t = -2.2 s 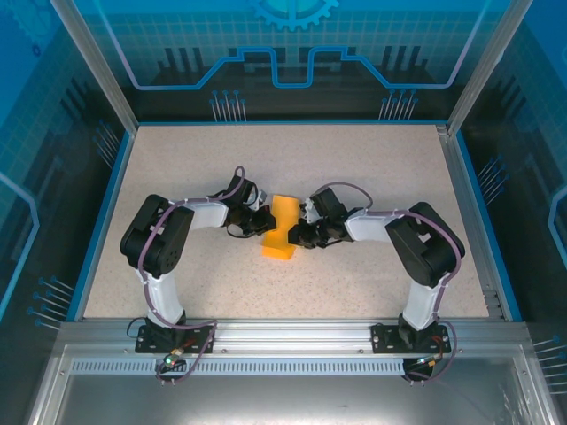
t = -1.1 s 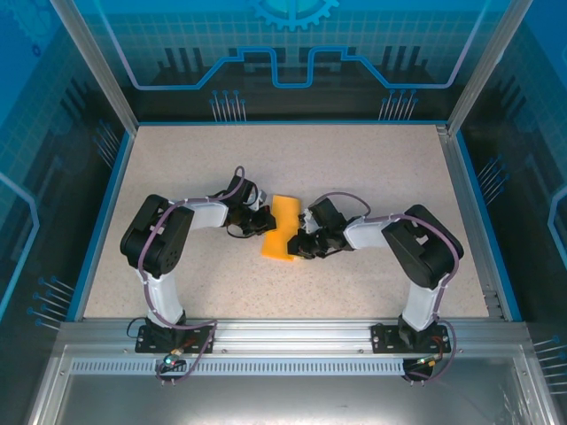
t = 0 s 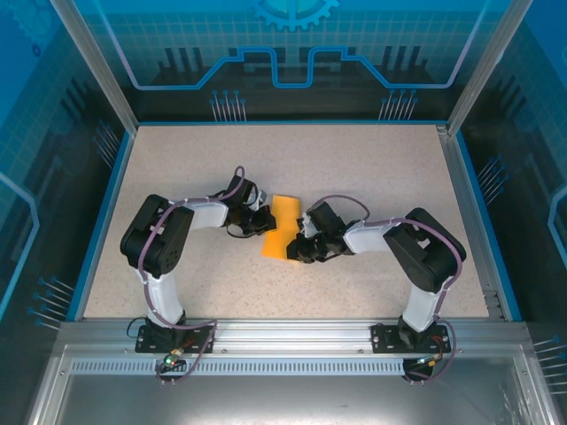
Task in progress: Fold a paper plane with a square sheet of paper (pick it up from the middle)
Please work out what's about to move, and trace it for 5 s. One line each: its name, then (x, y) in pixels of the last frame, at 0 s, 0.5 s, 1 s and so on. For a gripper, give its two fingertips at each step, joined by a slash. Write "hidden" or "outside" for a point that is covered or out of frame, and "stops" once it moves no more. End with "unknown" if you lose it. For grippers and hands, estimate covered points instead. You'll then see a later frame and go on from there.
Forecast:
robot's right gripper: (287, 257)/(289, 258) (288, 258)/(290, 259) (289, 218)/(291, 219) (293, 227)/(296, 229) (295, 215)/(297, 216) (296, 218)/(299, 219) (296, 205)/(299, 207) (298, 209)/(301, 211) (301, 202)/(303, 203) (302, 206)/(305, 207) (307, 199)/(315, 202)

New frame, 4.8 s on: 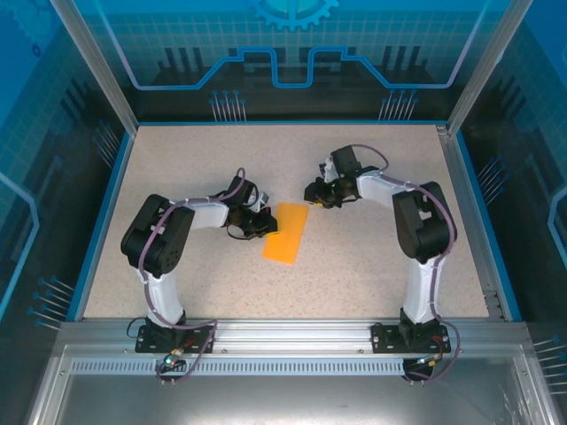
robot's left gripper: (278, 232)/(278, 232) (269, 227)/(275, 224) (253, 229)/(260, 224) (253, 229)/(261, 223) (256, 229)/(265, 223) (262, 233)/(271, 226) (265, 233)/(274, 226) (267, 232)/(276, 225) (269, 233)/(280, 225) (273, 235)/(284, 228) (273, 236)/(284, 229)
robot's right gripper: (305, 200)/(310, 202) (297, 232)/(305, 235) (281, 242)/(289, 244) (288, 256)/(297, 255) (298, 246)/(308, 243) (297, 243)/(306, 246) (297, 239)/(306, 242) (296, 243)/(304, 246) stops

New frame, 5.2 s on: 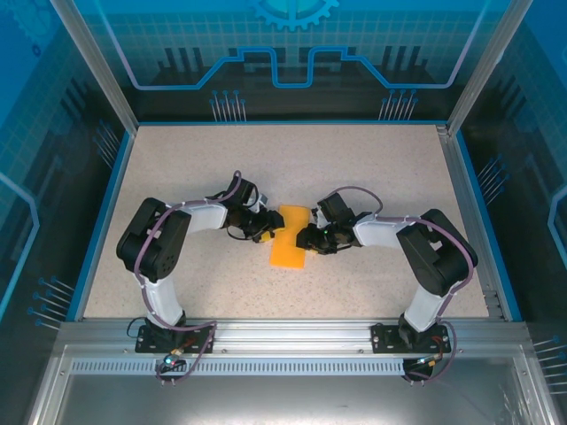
robot's right gripper: (298, 246)/(306, 248) (298, 245)/(306, 248) (298, 238)/(314, 240) (272, 264)/(290, 250) (277, 264)/(291, 251) (282, 261)/(291, 253) (282, 260)/(290, 253) (281, 261)/(290, 253) (281, 260)/(287, 255) (285, 257)/(286, 256) (296, 249)/(297, 249)

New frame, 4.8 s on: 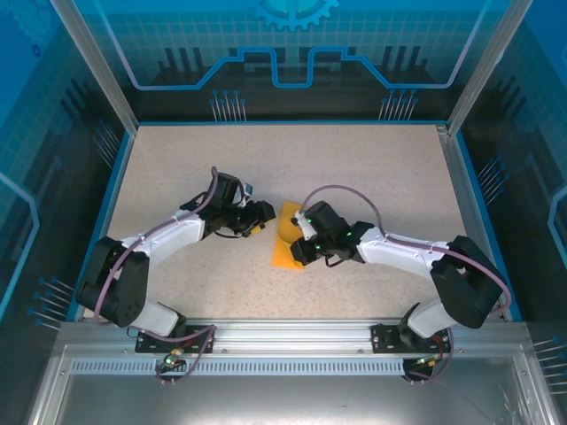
robot's left gripper: (264, 226)/(275, 218) (267, 246)/(279, 237) (282, 232)/(291, 222) (287, 230)/(288, 229) (288, 229)/(288, 229) (288, 229)/(288, 229) (287, 230)/(288, 229) (288, 230)/(288, 229) (288, 229)/(289, 229) (275, 230)/(288, 220) (268, 245)/(275, 241)
robot's right gripper: (293, 252)/(295, 251) (295, 249)/(296, 249) (294, 254)/(295, 254) (286, 260)/(298, 251) (270, 265)/(287, 249) (281, 254)/(287, 250) (285, 256)/(289, 253) (273, 261)/(289, 248) (282, 256)/(285, 254) (293, 253)/(293, 253) (302, 245)/(302, 245)

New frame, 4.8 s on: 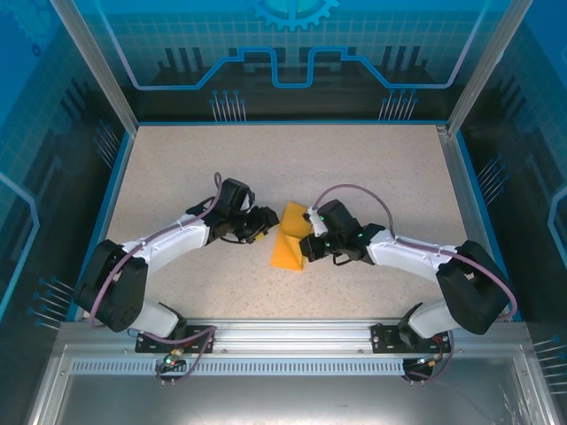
robot's left gripper: (267, 232)/(277, 224) (278, 254)/(282, 251) (280, 262)/(282, 261) stops

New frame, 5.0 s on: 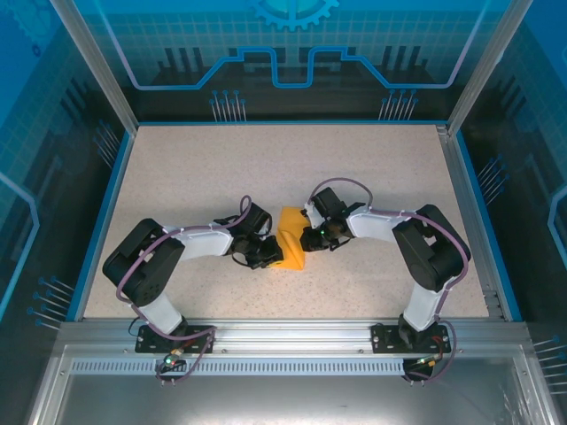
robot's left gripper: (279, 263)/(281, 261) (279, 262)/(281, 261) (287, 234)/(287, 234) (292, 234)/(292, 234) (290, 242)/(291, 242) stops
robot's right gripper: (304, 247)/(305, 247) (304, 247)/(305, 247) (304, 247)/(305, 247) (304, 247)/(305, 247) (304, 247)/(305, 247) (302, 243)/(310, 242) (290, 245)/(293, 245) (289, 255)/(291, 255) (290, 258)/(292, 258) (292, 260)/(294, 260) (295, 264)/(297, 264)

